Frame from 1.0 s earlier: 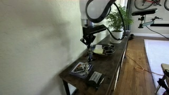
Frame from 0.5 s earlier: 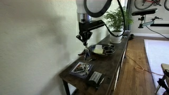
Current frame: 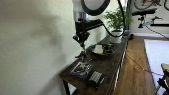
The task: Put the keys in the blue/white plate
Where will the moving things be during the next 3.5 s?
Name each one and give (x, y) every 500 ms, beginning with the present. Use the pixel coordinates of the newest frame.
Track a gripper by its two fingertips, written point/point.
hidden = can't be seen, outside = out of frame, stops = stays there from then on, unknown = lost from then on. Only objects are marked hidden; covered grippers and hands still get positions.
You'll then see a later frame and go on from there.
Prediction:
bunch of keys with red and blue tags: (83, 55) (84, 62) (85, 67) (85, 66) stops
gripper: (82, 46)/(82, 46) (83, 54)/(83, 54) (85, 60)/(85, 60) (85, 59)/(84, 59) (87, 58)/(83, 60) (88, 55)/(81, 59) (91, 52)/(83, 56) (96, 51)/(88, 54)

